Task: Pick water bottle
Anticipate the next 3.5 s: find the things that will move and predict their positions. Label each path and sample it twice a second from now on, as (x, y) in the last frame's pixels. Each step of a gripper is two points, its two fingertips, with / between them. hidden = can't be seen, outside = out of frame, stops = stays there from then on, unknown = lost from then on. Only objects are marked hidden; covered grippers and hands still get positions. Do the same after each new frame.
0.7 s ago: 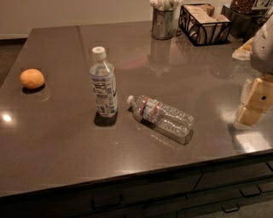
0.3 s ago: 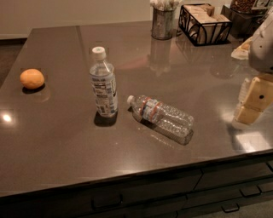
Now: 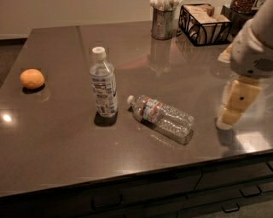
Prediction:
clear water bottle with red-edged label: (161, 115) (161, 115) (161, 115) (161, 115) (160, 113) (161, 107) (161, 91) (162, 71)
robot gripper: (223, 126)/(220, 59) (205, 131)/(207, 69) (187, 141)/(193, 83) (180, 141)/(186, 101) (176, 135)/(181, 115) (178, 126)/(182, 107) (180, 110)/(185, 90) (183, 89)/(187, 70)

